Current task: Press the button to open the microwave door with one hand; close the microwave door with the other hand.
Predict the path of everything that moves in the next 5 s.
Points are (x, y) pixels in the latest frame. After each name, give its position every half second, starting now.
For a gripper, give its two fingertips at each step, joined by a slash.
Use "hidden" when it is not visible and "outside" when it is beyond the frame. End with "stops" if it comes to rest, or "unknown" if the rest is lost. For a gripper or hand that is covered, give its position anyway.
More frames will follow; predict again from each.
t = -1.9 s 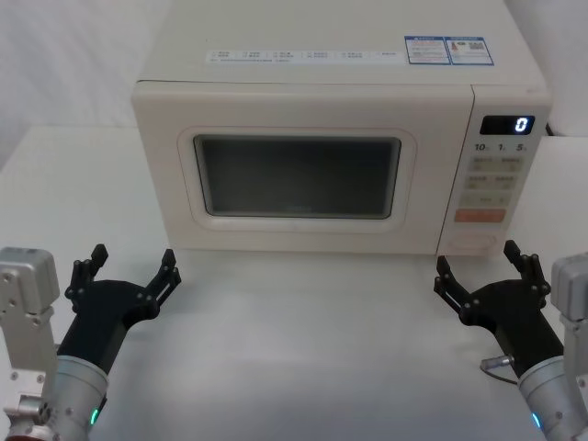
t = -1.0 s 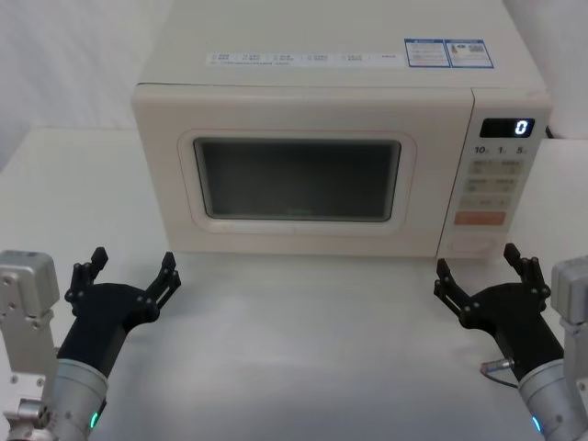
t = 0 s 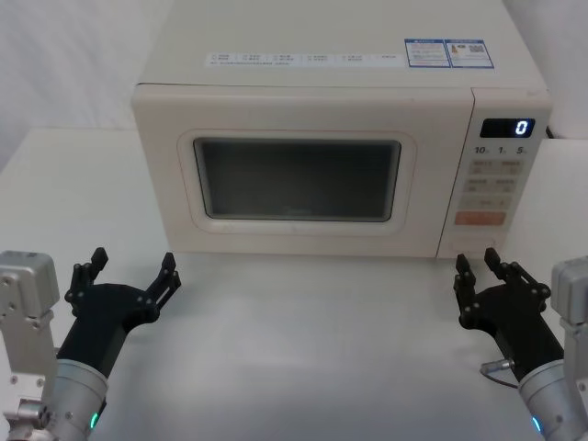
right gripper: (461, 257)/(490, 251) (474, 259)/(482, 257) (475, 263)/(482, 261) (468, 271)/(475, 269) (465, 271)/(472, 270) (465, 257)/(473, 256) (464, 248)/(472, 247) (466, 244)/(474, 243) (468, 242)/(476, 241) (468, 238)/(475, 237) (467, 234)/(474, 233)

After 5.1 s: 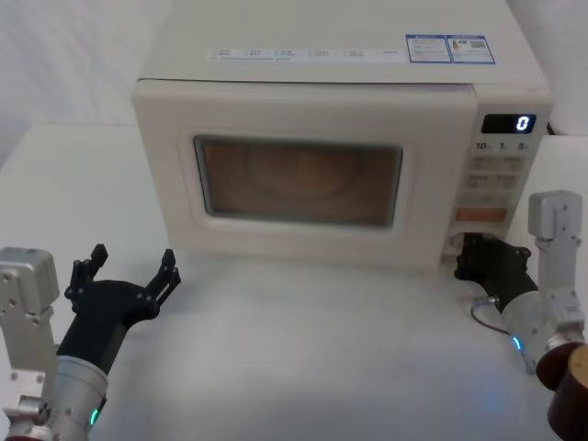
cream microwave door with window: (303, 175) (268, 245) (184, 279) stops
right gripper: (467, 233)/(474, 232) (465, 231)/(472, 230) (472, 237)/(481, 236) (476, 247)/(484, 246) (490, 249)/(498, 248) (547, 221)/(555, 220) (555, 210)/(563, 209) (540, 209)/(554, 207) (533, 207)/(560, 202) (521, 209)/(571, 200) (518, 214)/(576, 203)

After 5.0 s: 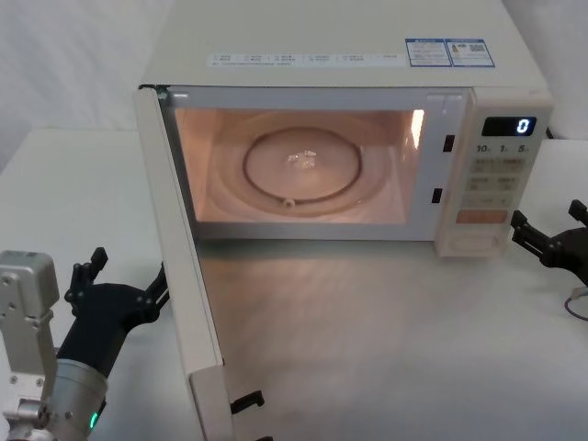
cream microwave door with window: (180, 280) (180, 280) (180, 280) (180, 280) (180, 280) (180, 280) (180, 280) (180, 280) (180, 280) (180, 280) (198, 272)
left gripper: (101, 250)/(169, 255) (109, 251)/(161, 254) (117, 251)/(152, 254) (124, 252)/(143, 254) (129, 254)/(136, 255) (127, 253)/(134, 254) (118, 257)/(126, 258) (109, 261)/(117, 263) (108, 258)/(116, 261) (119, 245)/(128, 251) (148, 227)/(156, 234)

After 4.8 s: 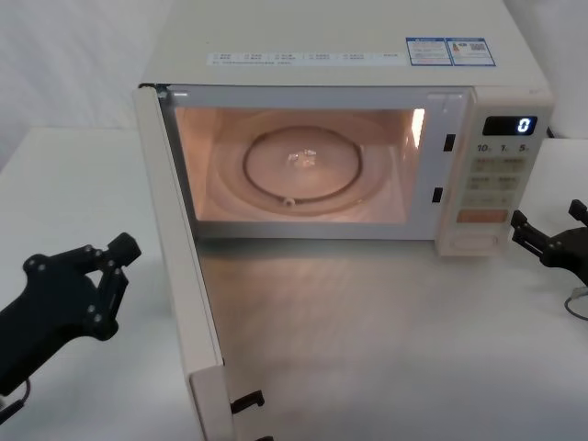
cream microwave door with window: (180, 280) (225, 260) (270, 239) (294, 219) (303, 203) (305, 194) (306, 189) (306, 183) (306, 177) stops
left gripper: (125, 237)/(134, 244) (182, 212)/(190, 219) (238, 187)/(246, 193) (294, 170)/(301, 176) (344, 158)/(351, 165) (382, 145)/(389, 152) (415, 131)/(422, 138) (436, 121)/(443, 127) (438, 115)/(446, 121) (434, 113)/(441, 119) (419, 116)/(426, 122)

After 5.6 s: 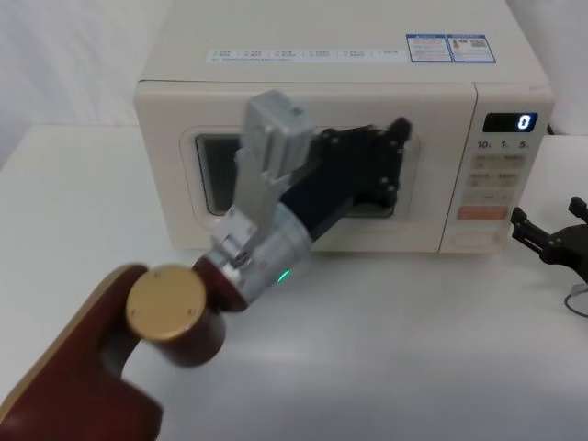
left gripper: (401, 120)/(408, 126) (284, 139)/(292, 143) (168, 158)/(176, 160) (76, 177)/(85, 178) (83, 198)/(92, 199) (91, 220)/(99, 221) (97, 237)/(105, 238) (100, 235)/(108, 236) (100, 234)/(109, 234) (93, 233)/(118, 234) (85, 232)/(127, 235)

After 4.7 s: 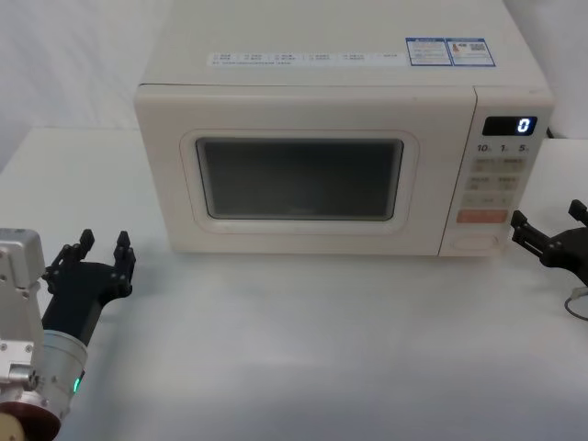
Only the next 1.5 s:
left gripper: (88, 232)/(123, 234) (82, 232)/(129, 235) (76, 232)/(135, 236) (73, 232)/(139, 236)

